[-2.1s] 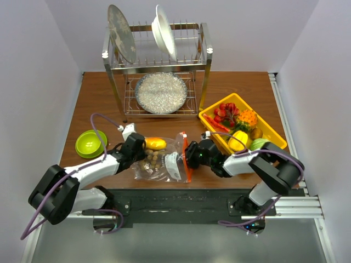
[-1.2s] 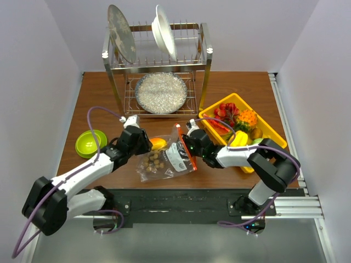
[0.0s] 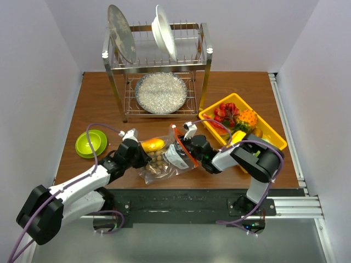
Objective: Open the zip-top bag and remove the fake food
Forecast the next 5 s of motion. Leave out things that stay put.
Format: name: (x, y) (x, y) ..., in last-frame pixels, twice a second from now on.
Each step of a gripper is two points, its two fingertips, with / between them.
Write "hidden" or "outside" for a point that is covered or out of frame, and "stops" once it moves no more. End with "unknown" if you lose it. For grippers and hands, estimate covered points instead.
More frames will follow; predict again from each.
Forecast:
clear zip-top bag with orange zipper: (167, 156) (167, 155) (168, 156) (167, 156) (168, 157) (169, 157) (168, 156) (168, 156) (169, 157) (170, 160) (170, 163)
yellow-orange fake mango: (152, 145) (154, 144) (154, 144) (155, 144) (154, 144) (153, 144) (152, 144) (152, 147) (151, 152) (151, 160) (149, 162)
bunch of small brown fake longans: (157, 162) (158, 161) (158, 161) (158, 161) (158, 161) (158, 160) (159, 160) (159, 163) (165, 164) (173, 164) (183, 153)
robot's left gripper: (151, 159)/(151, 159) (150, 156)/(150, 156) (150, 156)/(150, 156) (150, 156)/(150, 156) (150, 157)/(150, 157) (150, 157)/(150, 157) (146, 146)/(149, 145) (156, 139)/(159, 138) (158, 142)/(159, 141) (156, 147)/(156, 147) (156, 148)/(156, 148)
robot's right gripper: (166, 148)/(170, 147) (167, 150)/(171, 150) (168, 152)/(171, 153) (172, 154)/(176, 156) (167, 154)/(170, 156) (166, 152)/(167, 154) (167, 152)/(167, 152) (166, 151)/(167, 151) (172, 152)/(172, 152) (178, 147)/(179, 147) (184, 143)/(184, 143)

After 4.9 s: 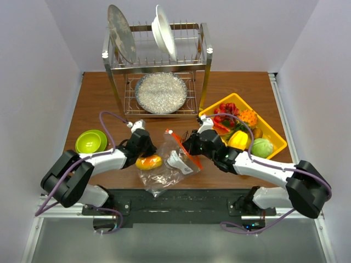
clear zip-top bag with orange zipper: (169, 163) (174, 162) (177, 161) (177, 164) (179, 162) (178, 165) stops
yellow-orange fake mango: (149, 162) (152, 163) (157, 163) (153, 166) (156, 168) (156, 173) stops
bunch of small brown fake longans: (181, 155) (189, 145) (196, 142) (195, 141) (200, 136) (200, 132) (216, 130) (249, 130) (256, 137) (255, 135) (254, 131)
robot's left gripper: (156, 148)/(156, 148) (155, 146)/(155, 146) (157, 145)/(157, 145) (168, 154)/(168, 154) (166, 158)/(166, 158) (162, 162)/(162, 162) (161, 163)/(161, 163) (162, 162)/(162, 162) (165, 163)/(165, 163) stops
robot's right gripper: (183, 144)/(183, 144) (192, 136)/(192, 136) (197, 136)/(197, 136) (194, 138)/(194, 138) (199, 129)/(200, 129) (200, 123)/(200, 123) (218, 107)/(219, 107) (260, 111)/(260, 112) (260, 124)/(261, 124) (251, 124)/(256, 124) (244, 119)/(255, 120)

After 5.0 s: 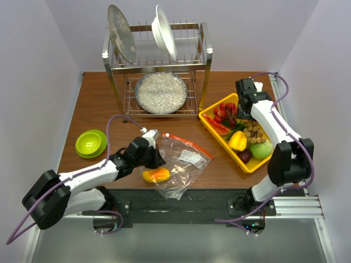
clear zip-top bag with orange zipper: (177, 166) (177, 166) (177, 166) (177, 166) (177, 167) (177, 164) (170, 161) (168, 161) (166, 161) stops
yellow-orange fake mango: (156, 175) (156, 175) (156, 175) (156, 175) (157, 173) (163, 167) (164, 165) (162, 165) (163, 167) (168, 167) (167, 167)
robot's left gripper: (165, 162)/(165, 162) (165, 162)/(165, 162) (151, 155)/(157, 154) (135, 170)/(144, 164) (143, 166)/(143, 165) (148, 147)/(148, 147) (144, 135)/(144, 135) (144, 134)/(152, 133) (150, 161)/(150, 161) (150, 157)/(150, 157) (152, 144)/(152, 144)
robot's right gripper: (245, 119)/(256, 120) (240, 117)/(252, 119) (191, 127)/(204, 124) (178, 144)/(189, 137) (185, 150)/(188, 149) (190, 151)/(190, 151) (186, 152)/(186, 152) (185, 151)/(186, 152) (182, 150)/(183, 150) (177, 152)/(177, 152) (186, 148)/(194, 148)

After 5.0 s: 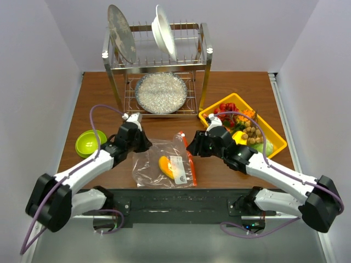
yellow-orange fake mango: (167, 167) (167, 167) (166, 168) (169, 166) (173, 164) (180, 162) (195, 161) (214, 139) (220, 118) stops
robot's left gripper: (152, 144)/(152, 144) (159, 163)/(159, 163) (159, 172)/(159, 172) (162, 170)/(162, 170) (165, 168)/(165, 168) (162, 165)/(162, 165) (156, 162)/(156, 162) (156, 161)/(156, 161) (159, 162)/(159, 162) stops
robot's right gripper: (187, 148)/(195, 148) (191, 152)/(193, 152) (181, 158)/(182, 158) (174, 163)/(181, 162) (166, 165)/(174, 163) (172, 162)/(181, 160) (189, 160)/(200, 158) (207, 138)/(220, 137) (216, 114)/(228, 113) (215, 116)/(226, 112) (214, 117)/(224, 113)

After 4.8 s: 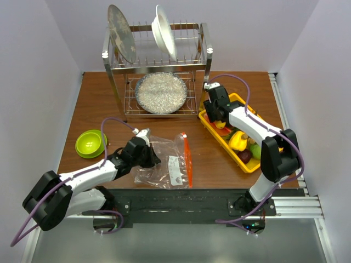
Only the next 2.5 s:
robot's left gripper: (160, 161)/(160, 161) (160, 161)/(160, 161) (161, 160)/(161, 160) (162, 156)/(162, 156) (153, 145)/(166, 146) (148, 143)/(164, 144)
robot's right gripper: (214, 117)/(225, 113) (213, 118)/(225, 113) (212, 118)/(225, 114) (210, 116)/(226, 114) (205, 130)/(223, 129) (209, 141)/(225, 142)

